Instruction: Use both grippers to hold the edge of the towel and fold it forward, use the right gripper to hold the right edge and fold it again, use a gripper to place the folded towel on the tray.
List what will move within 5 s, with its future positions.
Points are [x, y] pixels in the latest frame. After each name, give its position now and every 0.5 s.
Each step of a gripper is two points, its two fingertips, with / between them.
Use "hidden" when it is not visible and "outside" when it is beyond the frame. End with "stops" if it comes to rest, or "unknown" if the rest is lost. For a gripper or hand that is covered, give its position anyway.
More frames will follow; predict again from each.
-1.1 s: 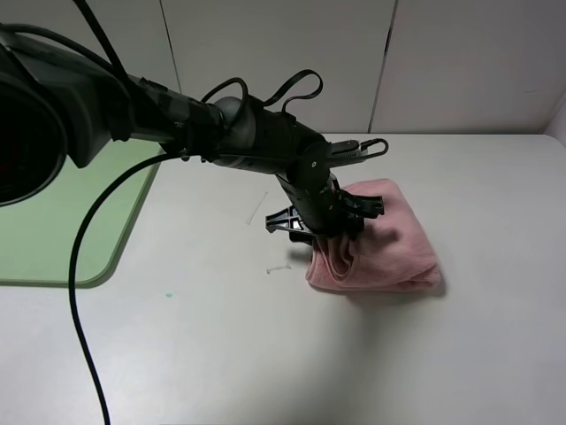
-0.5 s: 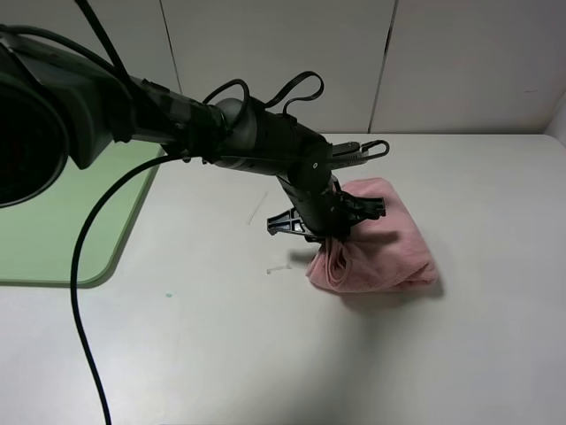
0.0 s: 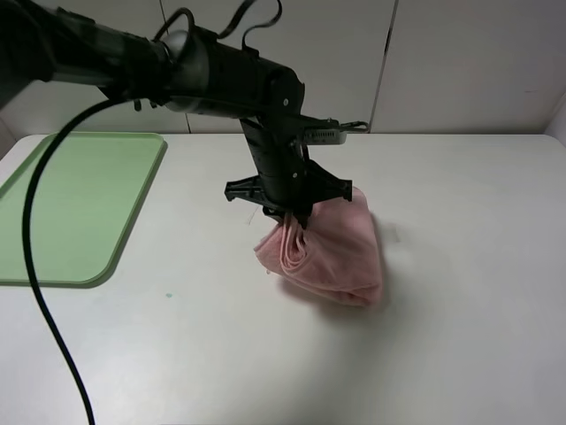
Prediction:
pink folded towel: [325, 247] [269, 221] [198, 206] [146, 189] [96, 178] [60, 176] [52, 192] [50, 204] stops
black robot gripper: [282, 221]/[304, 228] [237, 186]/[262, 195] [164, 169]/[196, 178] [106, 156]/[141, 165] [49, 147]/[88, 156] [8, 149]/[49, 156] [0, 155]/[39, 162] [0, 141]/[25, 148] [0, 139]/[13, 145] outside outside

